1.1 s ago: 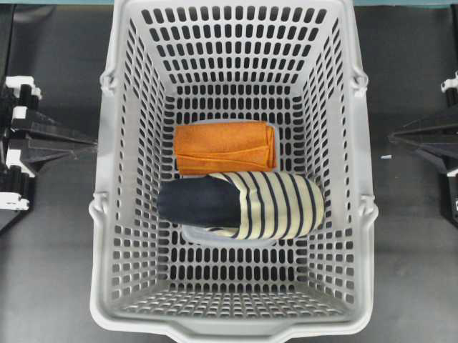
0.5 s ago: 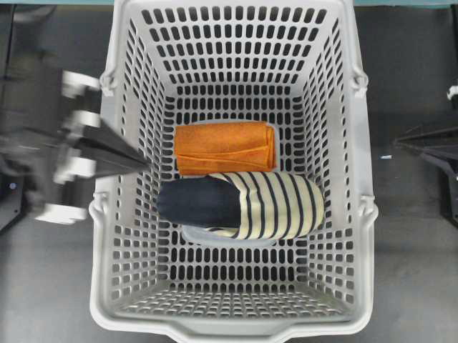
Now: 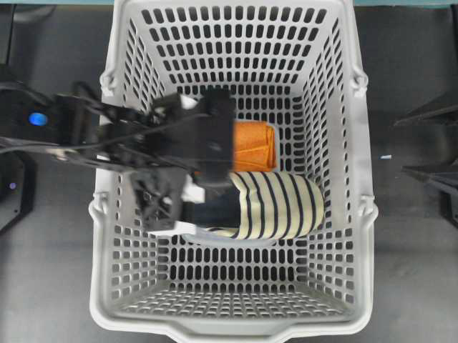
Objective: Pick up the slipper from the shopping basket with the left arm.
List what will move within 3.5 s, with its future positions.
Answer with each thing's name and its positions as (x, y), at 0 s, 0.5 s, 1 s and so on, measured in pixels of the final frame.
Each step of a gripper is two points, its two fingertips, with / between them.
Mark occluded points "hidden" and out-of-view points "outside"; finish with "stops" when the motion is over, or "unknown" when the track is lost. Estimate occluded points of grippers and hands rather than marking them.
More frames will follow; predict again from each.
striped slipper with navy insole: (240, 205) (240, 205) (240, 205) (240, 204) (236, 201) (233, 197) (233, 195) (234, 193)
left gripper: (205, 144)/(195, 207) (227, 152)/(222, 223) (237, 158)/(234, 231) (240, 162)/(236, 229) (239, 158)/(234, 216) (238, 155)/(232, 205) (238, 152)/(231, 203) (239, 151)/(232, 202)

